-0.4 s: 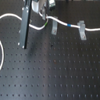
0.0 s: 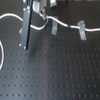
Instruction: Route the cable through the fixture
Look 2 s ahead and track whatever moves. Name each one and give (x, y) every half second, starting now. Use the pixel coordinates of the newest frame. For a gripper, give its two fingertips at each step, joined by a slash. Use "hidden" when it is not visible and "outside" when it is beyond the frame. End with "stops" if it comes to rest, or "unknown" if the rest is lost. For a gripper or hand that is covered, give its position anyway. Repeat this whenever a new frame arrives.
white cable: (45, 24) (46, 24) (46, 24) (47, 25) (47, 26)
robot gripper: (44, 20)/(45, 17) (46, 20)/(47, 17) (48, 20)/(48, 18) (50, 20)/(50, 18) (49, 23)/(49, 20)

